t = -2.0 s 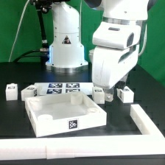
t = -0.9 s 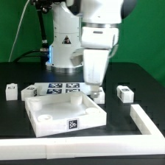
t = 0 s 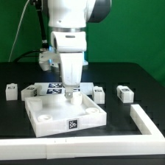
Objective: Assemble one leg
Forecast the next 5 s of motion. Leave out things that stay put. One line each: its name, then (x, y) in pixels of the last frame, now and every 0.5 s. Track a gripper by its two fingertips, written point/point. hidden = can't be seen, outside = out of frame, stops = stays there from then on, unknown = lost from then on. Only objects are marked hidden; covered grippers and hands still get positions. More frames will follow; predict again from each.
white square tabletop: (64, 112) (64, 112) (64, 112) (64, 112) (64, 113) (73, 115) (86, 119) (98, 122) (103, 124) stops
gripper: (68, 96)/(65, 88) (64, 102)/(57, 92) (64, 105)/(57, 96) (61, 101)/(60, 99) (61, 101)/(60, 100) (81, 104)/(81, 103) (98, 111)/(98, 110) (105, 111)/(104, 110) (106, 116)/(102, 106) (105, 109)/(103, 99) (108, 90)/(108, 83)

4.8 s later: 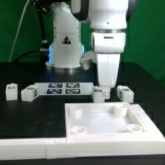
white table leg with tags: (125, 94) (125, 94) (125, 94) (125, 94) (125, 94) (125, 94) (125, 94) (125, 94) (127, 85) (129, 76) (131, 78)
gripper: (107, 94)/(107, 86) (106, 91)/(109, 83) (108, 89)/(127, 84) (117, 87)/(139, 84) (117, 86)/(139, 85) (116, 89)/(137, 88) (115, 93)/(135, 91) (120, 93)/(130, 92) (121, 92)/(130, 91) (123, 74)/(133, 74) (125, 81)/(135, 80)

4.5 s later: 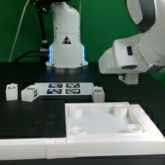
white table leg with tags: (129, 76) (131, 78) (134, 81) (136, 84) (133, 93) (134, 100) (135, 105) (137, 108) (137, 110) stops
gripper: (123, 74)/(133, 74) (125, 81)/(135, 80) (128, 77)/(140, 75) (123, 84)/(135, 82) (124, 90)/(137, 88) (124, 97)/(137, 95) (126, 102)/(138, 100) (128, 106)/(140, 104) (128, 107)/(140, 105) (120, 108)/(147, 104) (122, 102)/(149, 98)

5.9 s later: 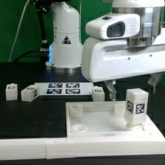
gripper: (119, 98)/(147, 92) (123, 98)/(147, 94) (129, 97)/(142, 95) (128, 97)/(143, 96) (129, 96)/(143, 99) (130, 94)/(148, 101) (123, 97)/(157, 100) (125, 100)/(156, 97) (130, 101)/(149, 97) (130, 100)/(145, 99) (128, 100)/(142, 102)

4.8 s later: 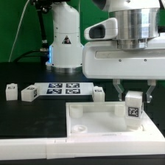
gripper: (128, 100)/(143, 101) (133, 100)/(144, 103) (131, 99)/(150, 104) (123, 101)/(157, 101) (122, 104)/(154, 99) (131, 103)/(144, 100) (129, 102)/(144, 102) (129, 101)/(141, 104) (130, 101)/(138, 105) (124, 99)/(154, 104) (121, 104)/(155, 103)

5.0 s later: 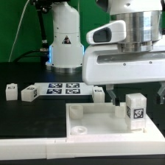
gripper: (121, 104)/(155, 103) (125, 106)/(144, 103) (128, 105)/(144, 105) (129, 103)/(139, 107) (132, 103)/(138, 108) (124, 102)/(152, 108) (122, 107)/(156, 106) (127, 107)/(147, 106) (128, 106)/(143, 108) (130, 105)/(138, 109) (131, 104)/(139, 111)

